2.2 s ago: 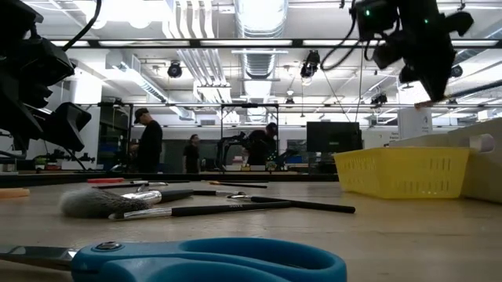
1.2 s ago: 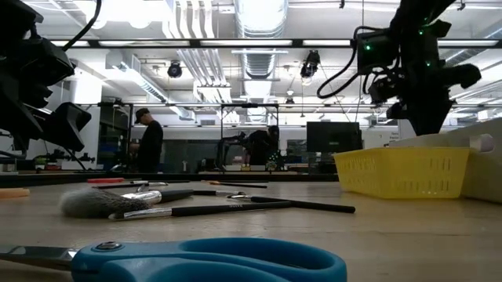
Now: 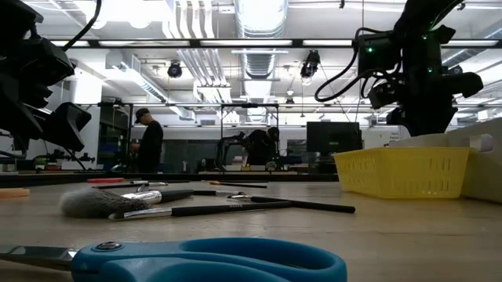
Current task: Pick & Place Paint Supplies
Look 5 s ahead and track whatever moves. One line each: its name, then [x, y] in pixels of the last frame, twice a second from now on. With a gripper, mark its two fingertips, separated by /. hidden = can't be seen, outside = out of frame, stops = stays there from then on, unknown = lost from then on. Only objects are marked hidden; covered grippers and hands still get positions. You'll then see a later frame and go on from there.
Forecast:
thin black brush with orange tip: [238, 185] [238, 185] [238, 185] [238, 185] [238, 185] [238, 185] [239, 185] [240, 184] [249, 161] [262, 124] [275, 86]
robot's right gripper: [427, 155]/[422, 157] [411, 139]/[408, 143] [311, 81]/[316, 88] [257, 126]/[264, 130] [229, 157]/[236, 160] [230, 171]/[238, 173] [238, 180]/[246, 181] [245, 183]/[246, 183] [247, 176]/[247, 177] [255, 150]/[255, 150] [282, 85]/[282, 85]

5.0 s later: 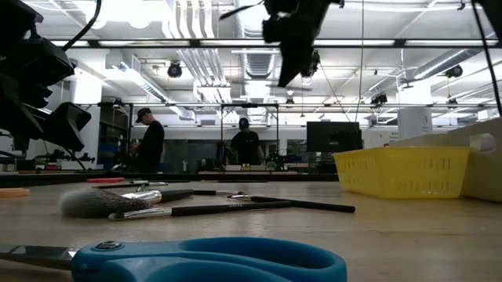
thin black brush with orange tip: [275, 86] [342, 74] [427, 96] [467, 121] hidden hidden hidden hidden hidden hidden hidden
robot's right gripper: [282, 85]/[282, 85] [358, 65]/[358, 65] [446, 92]/[446, 92] [487, 123]/[486, 123] [483, 125]/[482, 125] [484, 124]/[476, 126] [434, 98]/[430, 101] [312, 48]/[312, 52] [273, 115]/[270, 116] [255, 147]/[255, 148] [254, 157]/[254, 158]

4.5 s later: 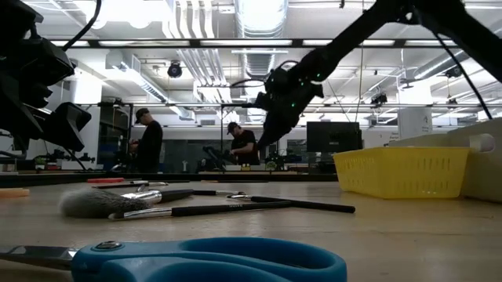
robot's right gripper: [255, 147]/[255, 148] [254, 157]/[254, 158] [255, 138]/[255, 142] [243, 135]/[243, 140] [253, 142]/[257, 145] [261, 146]/[267, 148] [260, 163]/[266, 165] [261, 168]/[267, 170] [258, 178]/[264, 180] [267, 180]/[272, 181] [279, 180]/[283, 180]

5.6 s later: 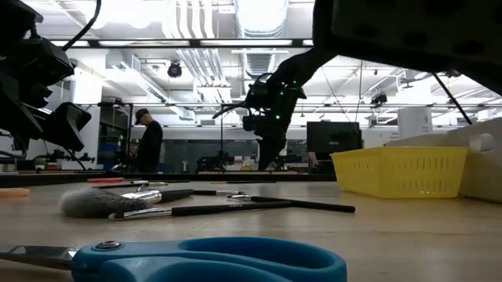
thin black detail brush: [245, 183] [245, 183] [245, 183] [245, 183] [245, 183] [244, 182] [244, 182] [244, 182] [246, 180] [247, 176] [254, 177]
robot's right gripper: [259, 168]/[261, 168] [261, 174]/[262, 174] [262, 176]/[264, 177] [266, 175]/[269, 178] [256, 167]/[259, 170] [273, 182]/[273, 182] [273, 186]/[272, 186] [274, 187]/[274, 187] [276, 181]/[276, 181] [276, 176]/[276, 176] [285, 173]/[285, 173]

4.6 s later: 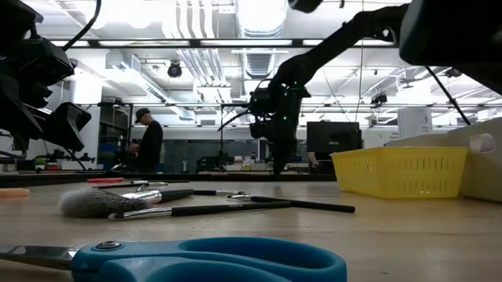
thin black detail brush: [247, 175] [252, 168] [250, 123] [287, 81] [363, 86] [427, 93] [439, 105] [452, 116] [460, 123] hidden hidden
robot's right gripper: [275, 174]/[275, 174] [284, 168]/[284, 168] [283, 121]/[283, 121] [325, 78]/[325, 78] [400, 71]/[400, 71] [492, 87]/[492, 88] outside outside outside outside outside

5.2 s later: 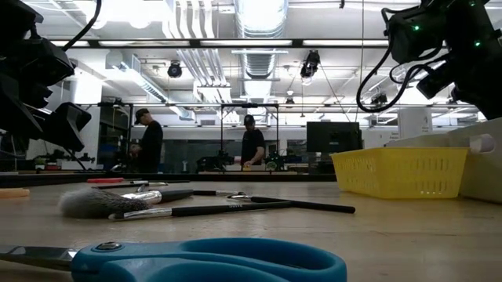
black brush with silver ferrule: [292, 203] [292, 203] [292, 203] [292, 203] [292, 203] [292, 203] [292, 203] [292, 203] [293, 202] [290, 191] [283, 176]
robot's right gripper: outside [459, 94]/[455, 98] [335, 36]/[334, 43] [312, 70]/[314, 77] [287, 86]/[292, 95] [269, 127]/[279, 134] [249, 159]/[261, 164] [259, 200]/[270, 201] [269, 207]/[270, 207] [268, 201]/[269, 201] [248, 148]/[249, 149]

